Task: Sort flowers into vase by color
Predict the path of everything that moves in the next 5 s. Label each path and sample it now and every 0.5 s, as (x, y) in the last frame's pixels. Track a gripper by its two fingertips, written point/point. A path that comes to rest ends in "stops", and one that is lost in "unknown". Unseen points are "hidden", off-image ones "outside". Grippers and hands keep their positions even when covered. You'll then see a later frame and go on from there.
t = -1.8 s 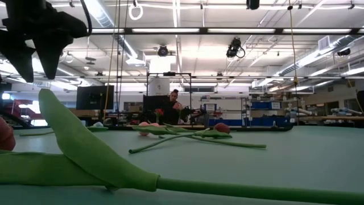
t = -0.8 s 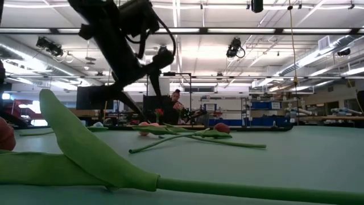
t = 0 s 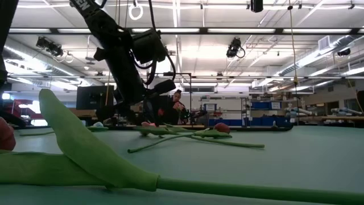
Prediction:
pink tulip: (184, 136) (150, 129) (138, 90) (127, 52) (111, 23) (90, 10) (73, 0) hidden hidden hidden hidden
robot's left gripper: (147, 135)/(159, 129) (155, 129)/(155, 129) (162, 75)/(163, 75) (146, 7)/(146, 7) outside outside outside outside outside outside outside

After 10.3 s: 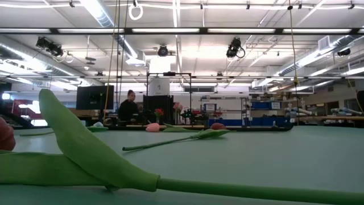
robot's left gripper: outside outside (101, 12)/outside (145, 51)/(148, 38) (137, 72)/(144, 60) (150, 68)/(157, 57) (151, 84)/(159, 75) stops
robot's right gripper: outside outside outside outside (208, 19)/(211, 23) (198, 95)/(202, 96) (200, 119)/(202, 120) (207, 127)/(208, 128) (211, 130)/(211, 130) (219, 119)/(219, 120) (198, 122)/(199, 123)

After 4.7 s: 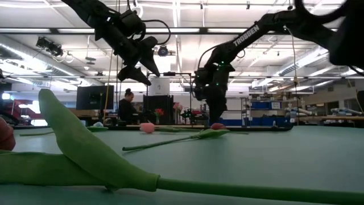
pink tulip: (181, 130) (182, 130) (183, 130) (183, 101) (179, 40) (174, 10) (168, 6) (160, 4) (160, 13) stops
robot's left gripper: (151, 85)/(160, 76) (151, 85)/(160, 76) (151, 85)/(160, 76) (151, 80)/(160, 70) (168, 38)/(173, 27) (171, 14)/(174, 3) (173, 8)/(174, 3) (169, 15)/(169, 15) (163, 13)/(163, 12) (163, 13)/(163, 12) (158, 5)/(158, 5)
robot's right gripper: (210, 121)/(212, 123) (196, 127)/(197, 128) (206, 136)/(206, 136) (192, 107)/(192, 107) (185, 36)/(185, 36) (179, 18)/(179, 18) (178, 15)/(178, 16) (192, 1)/(192, 5) outside outside outside

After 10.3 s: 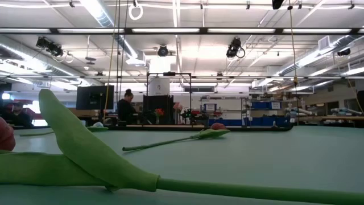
light blue tulip: (73, 130) (73, 130) (73, 130) (73, 130) (73, 130) (73, 130) (73, 130) (73, 130) (77, 130) (97, 110) (129, 29)
robot's left gripper: outside outside outside (130, 11)/outside (151, 55)/(158, 45) (136, 81)/(146, 75) (102, 103)/(113, 102) (75, 124)/(86, 125) (84, 129)/(85, 129) (106, 115)/(106, 115) (146, 15)/(146, 15)
robot's right gripper: outside outside outside outside outside outside outside outside outside outside/(236, 1) outside

